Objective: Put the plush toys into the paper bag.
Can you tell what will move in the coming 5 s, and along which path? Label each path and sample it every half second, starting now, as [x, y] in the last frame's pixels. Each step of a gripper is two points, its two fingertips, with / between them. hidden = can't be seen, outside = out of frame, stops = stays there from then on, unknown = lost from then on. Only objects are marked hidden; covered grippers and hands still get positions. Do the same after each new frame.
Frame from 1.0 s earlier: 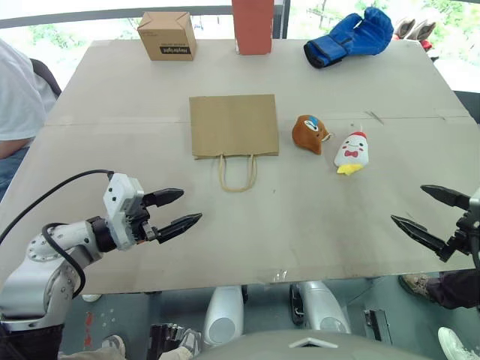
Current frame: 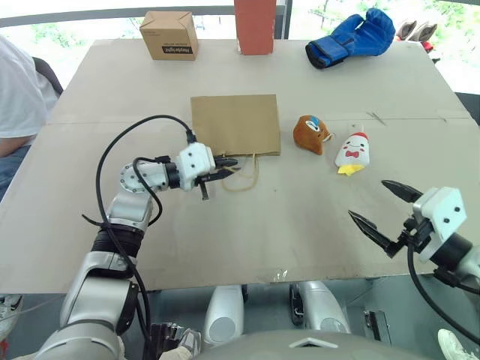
brown paper bag: [235, 127] [234, 134] [232, 142] [232, 138] [233, 131] [234, 130] [233, 129] [227, 148] [215, 155] [210, 152] [209, 151]
white plush toy with red cap: [352, 153] [350, 153] [348, 152] [347, 152] [346, 152] [322, 149] [284, 146] [241, 152] [229, 158] [217, 156] [217, 154]
brown plush toy with blue patch: [311, 134] [309, 134] [307, 134] [307, 134] [307, 134] [307, 134] [307, 134] [307, 134] [309, 133] [305, 129] [250, 131]
left gripper: [238, 161]/[235, 171] [225, 124]/[225, 128] [209, 79]/[211, 82] [210, 69]/[212, 71] [225, 75]/[227, 77] [237, 78]/[238, 79] [243, 78]/[245, 79] [252, 102]/[254, 104] [217, 104]/[219, 106] [207, 88]/[209, 90] [221, 85]/[222, 87]
right gripper: [381, 182]/[348, 211] [314, 176]/[297, 190] [245, 167]/[240, 172] [270, 157]/[265, 165] [336, 145]/[325, 159] [322, 143]/[314, 155] [287, 146]/[279, 155] [241, 148]/[235, 154] [268, 137]/[256, 162] [298, 121]/[292, 135] [248, 128]/[245, 141]

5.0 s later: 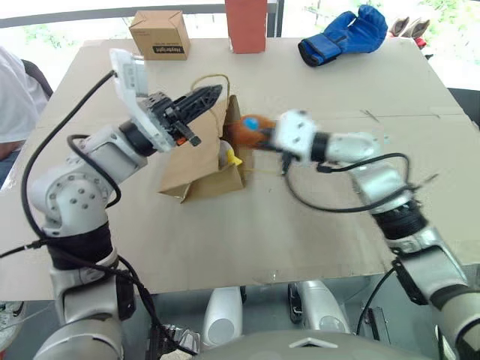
brown paper bag: [209, 151] [203, 153] [205, 151] [208, 150] [226, 148] [243, 150] [248, 151] [255, 147] [260, 145] [271, 137] [282, 134]
white plush toy with red cap: [217, 154] hidden hidden hidden hidden [241, 151] [245, 154] hidden hidden hidden hidden
brown plush toy with blue patch: [250, 131] [225, 153] [220, 156] [217, 157] [230, 156] [245, 157] [250, 158] [254, 154] [257, 151] hidden hidden
left gripper: [221, 85]/[222, 87] [226, 81]/[228, 83] [212, 77]/[214, 79] [202, 73]/[203, 75] [192, 69]/[202, 74] [191, 85]/[209, 97] [182, 155]/[191, 172] [206, 155]/[219, 180] [220, 145]/[234, 169] [239, 142]/[258, 159] [248, 140]/[252, 142]
right gripper: [248, 128]/[245, 141] [249, 153]/[241, 164] [279, 161]/[264, 172] [299, 171]/[277, 179] [283, 129]/[272, 135] [277, 105]/[274, 109] [346, 143]/[336, 157] [269, 173]/[266, 177] [259, 173]/[257, 177] [258, 173]/[256, 177] [292, 178]/[289, 182]

